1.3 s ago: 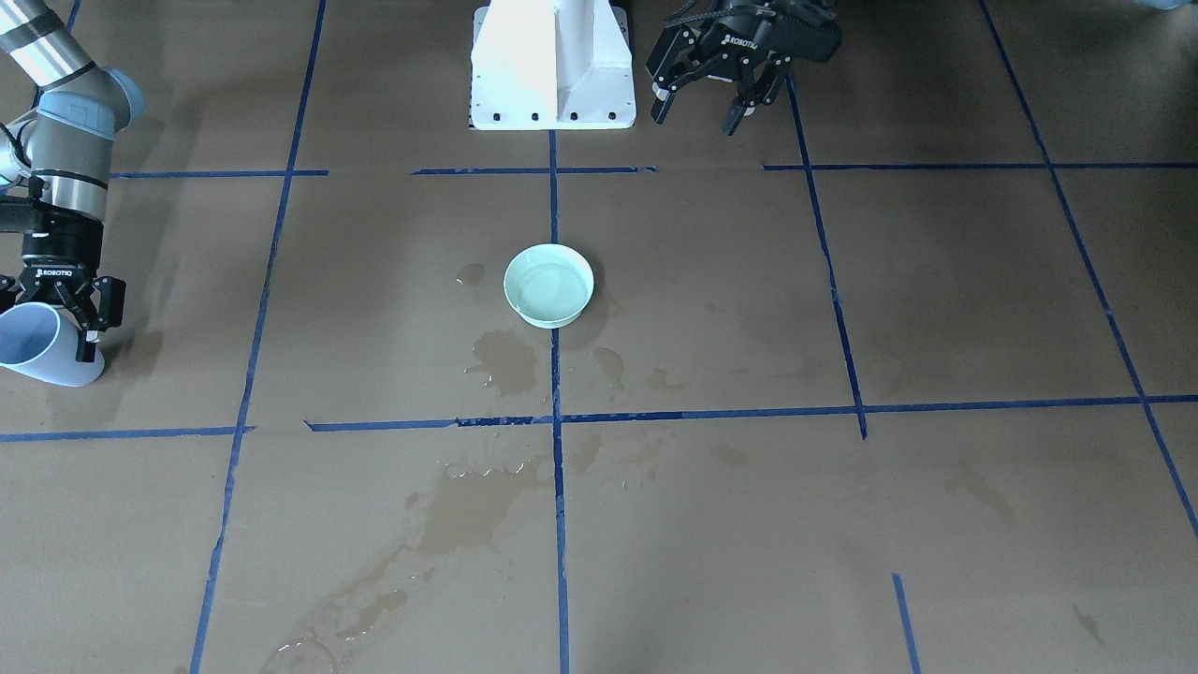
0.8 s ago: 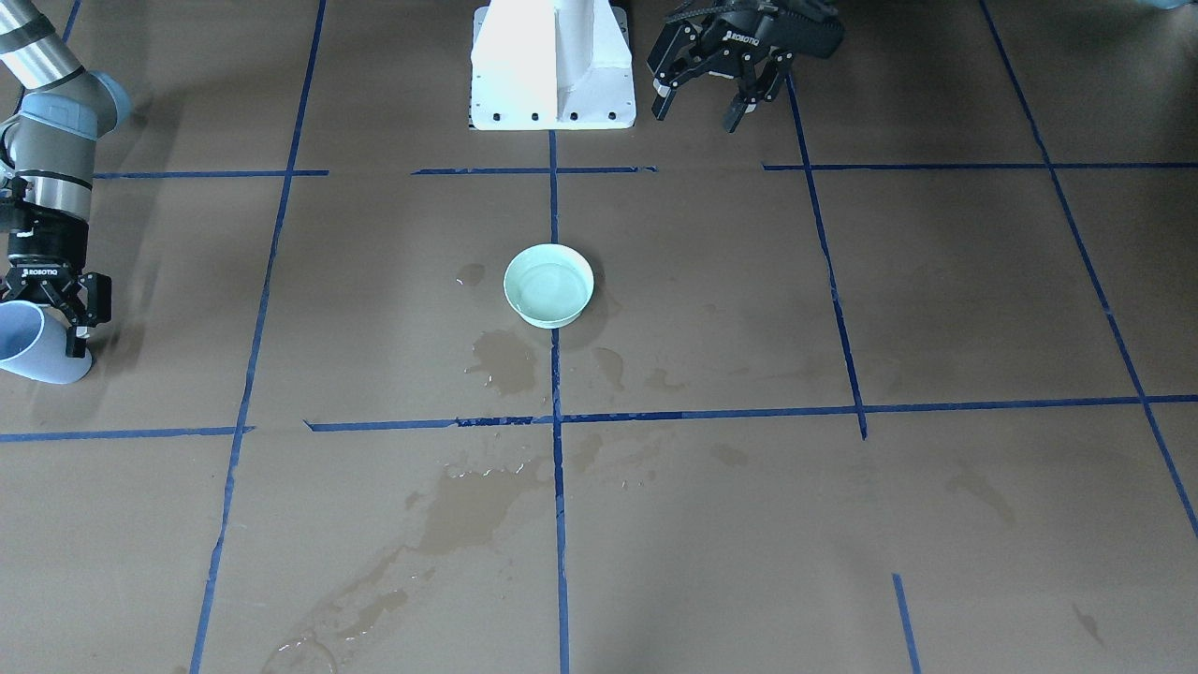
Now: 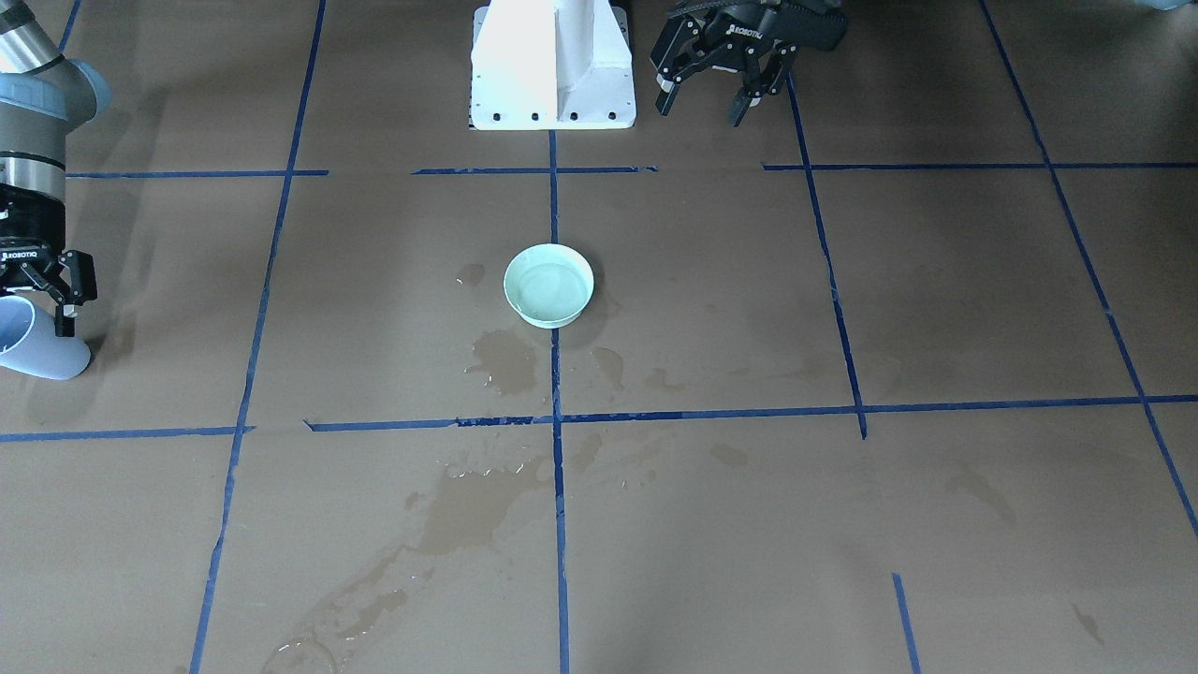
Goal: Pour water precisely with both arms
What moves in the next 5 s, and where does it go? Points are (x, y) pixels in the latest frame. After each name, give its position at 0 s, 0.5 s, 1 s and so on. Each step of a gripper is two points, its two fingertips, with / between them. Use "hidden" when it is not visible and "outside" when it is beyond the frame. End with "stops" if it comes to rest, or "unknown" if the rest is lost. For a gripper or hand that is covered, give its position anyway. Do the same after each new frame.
robot's left gripper: (721, 130)/(655, 120) (722, 131)/(656, 121) (721, 131)/(655, 121) (721, 132)/(655, 124) (683, 136)/(619, 128) (647, 162)/(583, 157) (636, 197)/(573, 196) (624, 235)/(561, 239) (615, 270)/(554, 276) stops
robot's right gripper: (61, 337)/outside (71, 323)/(3, 332) (84, 297)/(18, 310) (69, 268)/(7, 284) (12, 255)/outside outside outside outside outside outside outside

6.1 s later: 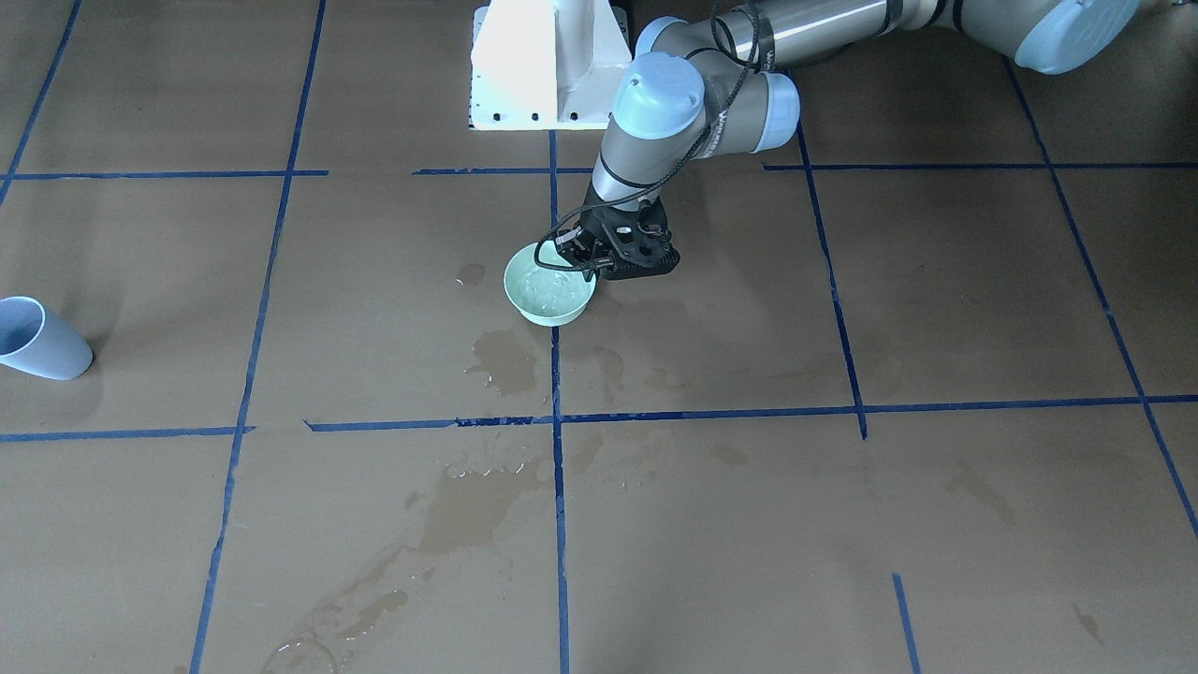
mint green bowl: (550, 283) (603, 275) (671, 267) (773, 260) (875, 252) (934, 255) (957, 263) (972, 271) (975, 274) stops
robot's left gripper: (586, 282)/(584, 283) (630, 280)/(628, 280) (701, 272)/(698, 272) (797, 265)/(795, 264) (907, 262)/(905, 262) (977, 268)/(975, 268) (989, 275)/(987, 274) (1006, 282)/(1005, 282) (1019, 288)/(1015, 287) (1088, 295)/(1048, 292) (1166, 284)/(1104, 275)

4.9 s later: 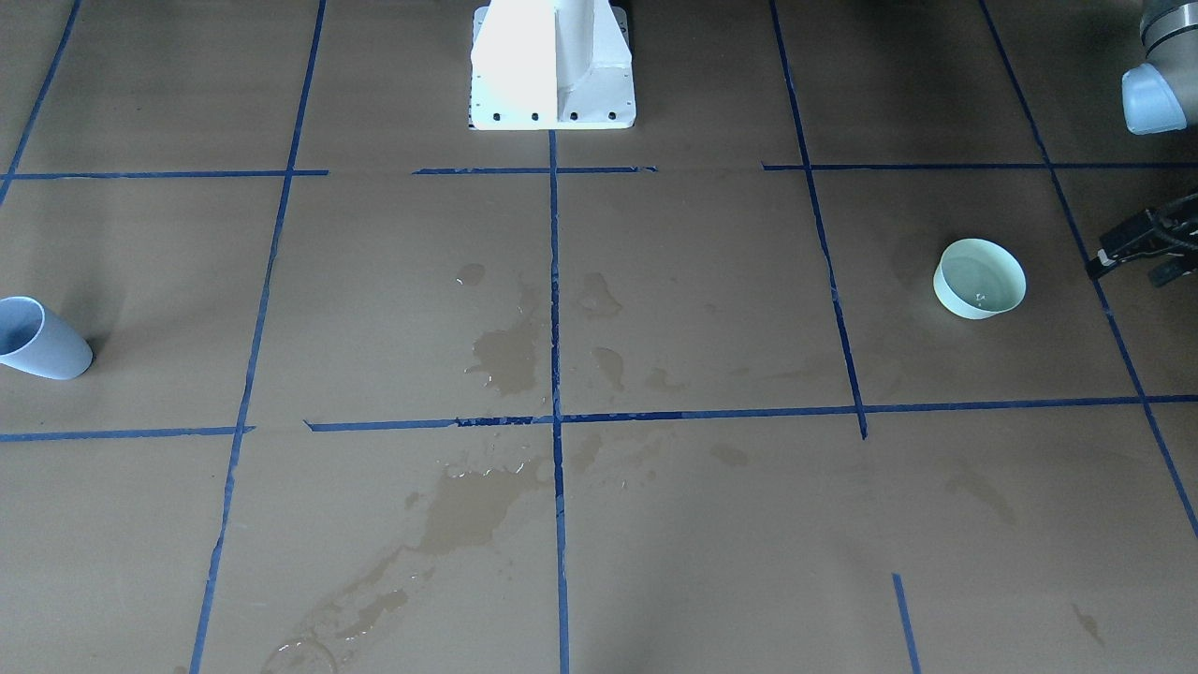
robot's left gripper: (1152, 288)/(1092, 281) outside/(1164, 247) outside outside outside outside outside outside outside outside outside/(1196, 132)

